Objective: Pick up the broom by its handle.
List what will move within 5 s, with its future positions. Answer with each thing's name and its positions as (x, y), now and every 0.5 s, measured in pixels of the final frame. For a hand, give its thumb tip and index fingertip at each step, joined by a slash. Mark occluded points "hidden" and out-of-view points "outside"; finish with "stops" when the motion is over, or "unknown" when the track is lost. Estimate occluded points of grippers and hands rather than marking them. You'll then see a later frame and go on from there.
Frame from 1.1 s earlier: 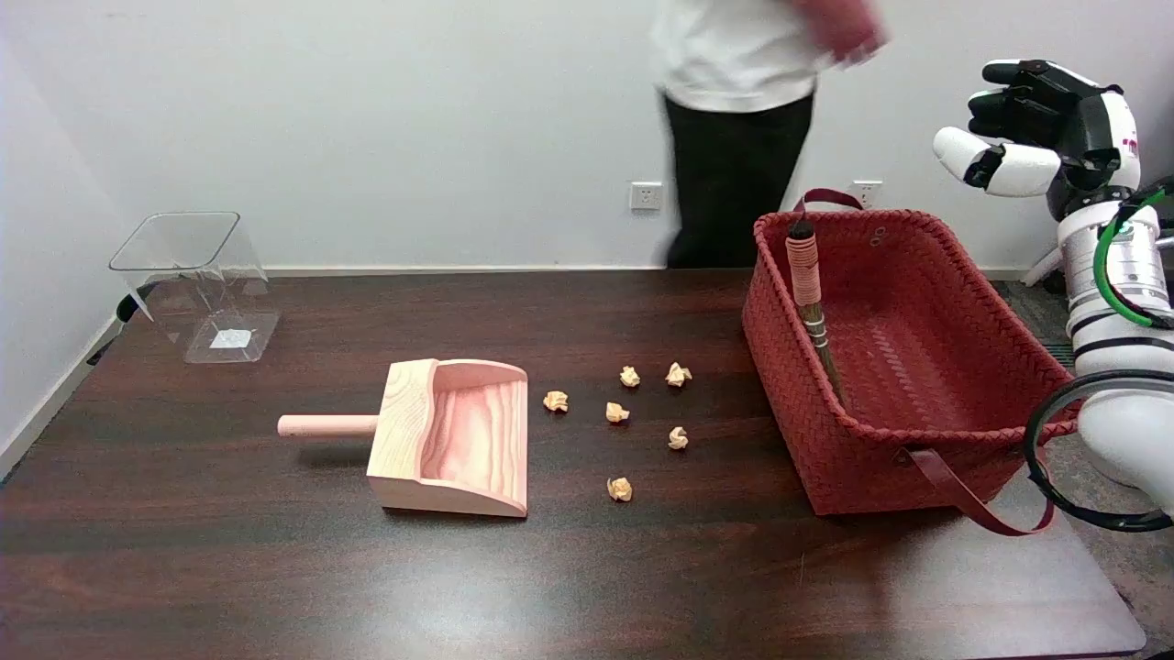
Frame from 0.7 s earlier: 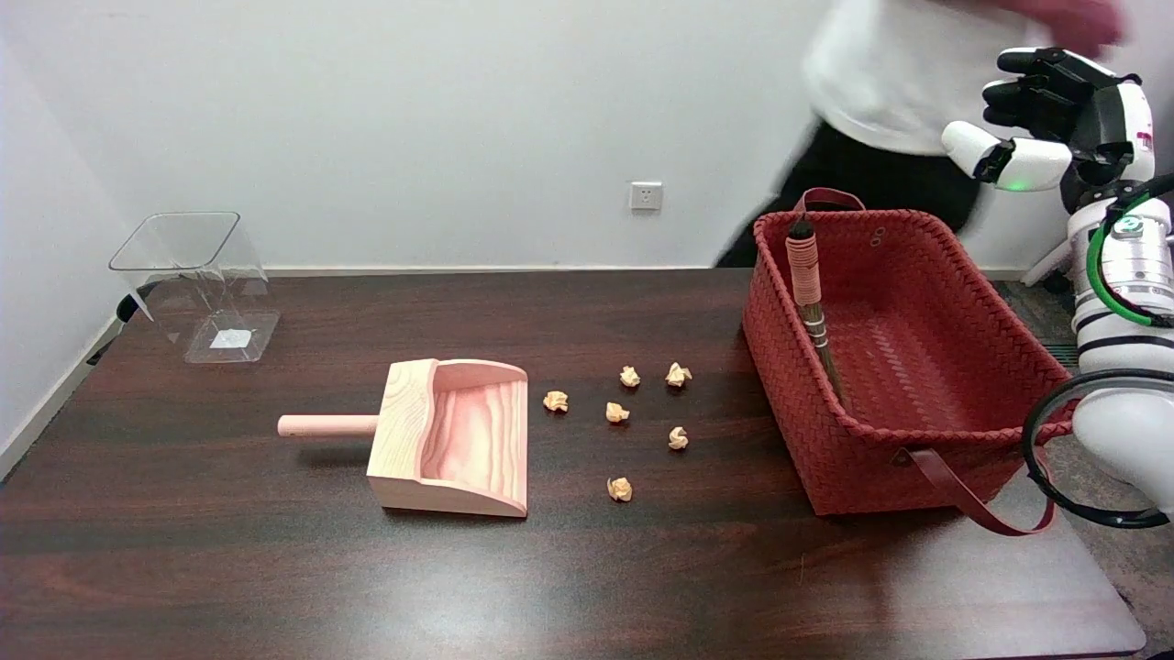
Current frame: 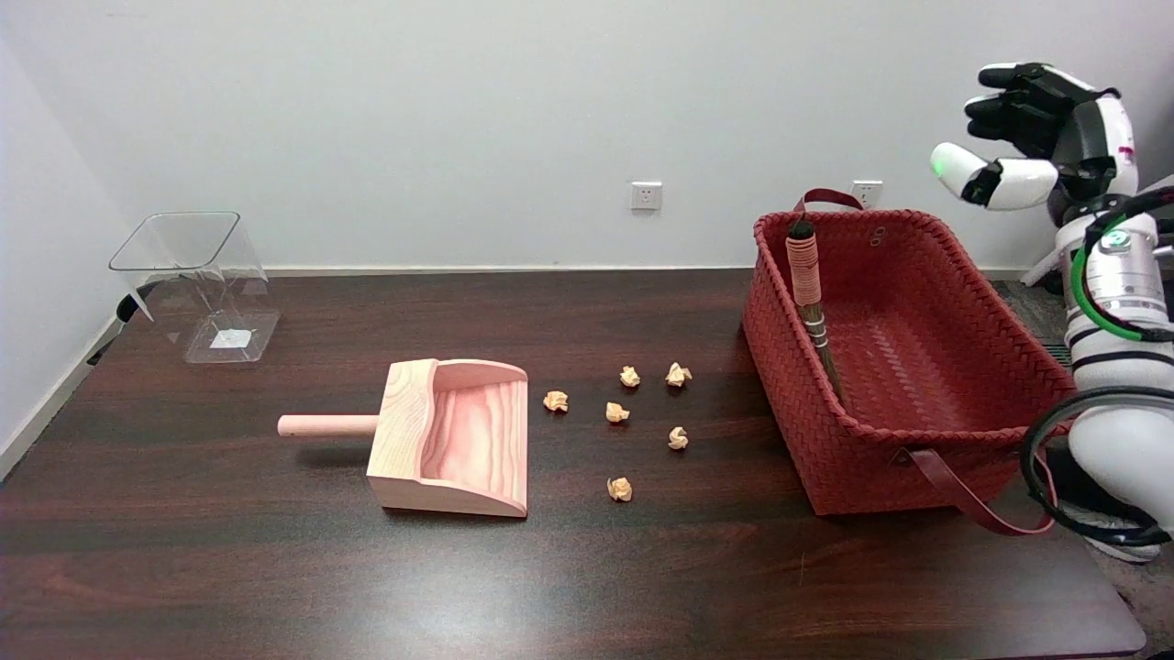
white and black robot hand: (936, 156)/(980, 75) (930, 232)/(949, 128) (890, 275)/(904, 168) (836, 282)/(849, 180) (800, 292)/(804, 190) (769, 301)/(773, 194) (757, 305)/(765, 206) (754, 288)/(772, 239) (771, 295)/(777, 259) (779, 310)/(779, 260) (748, 283)/(783, 249)

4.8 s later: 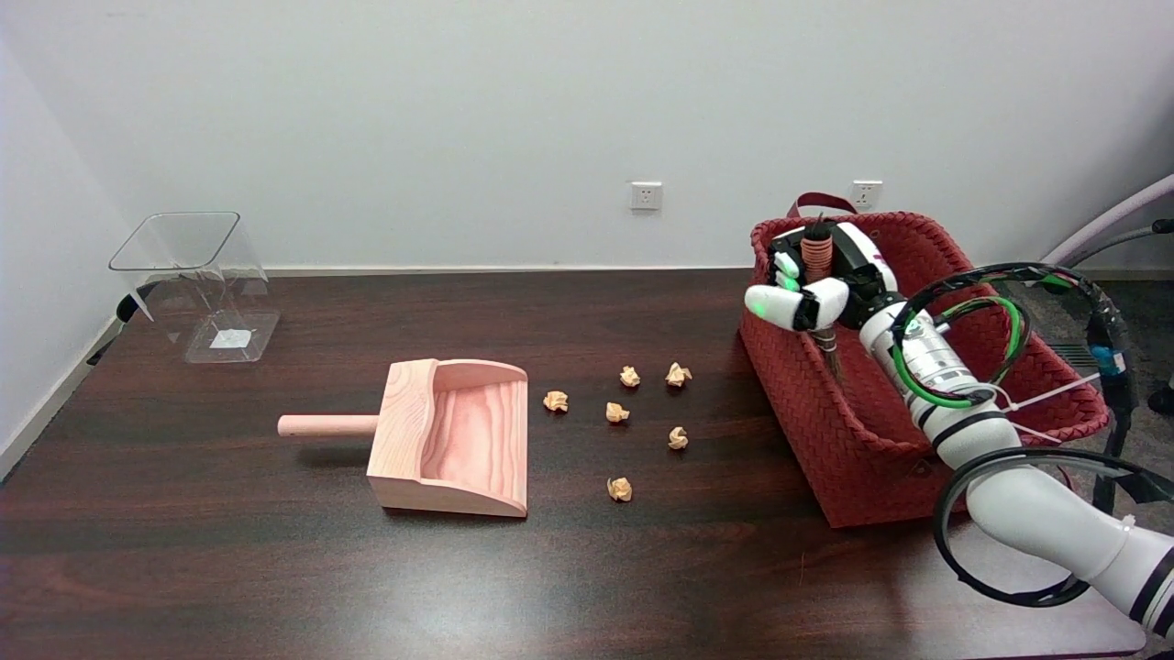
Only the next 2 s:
small straw broom with pink handle: (827, 343) (831, 322) (835, 301) (866, 238) (885, 177)
white and black robot hand: (748, 297)/(780, 259) (748, 262)/(789, 236) (748, 227)/(798, 213) (777, 153)/(833, 137) (802, 76)/(867, 58)

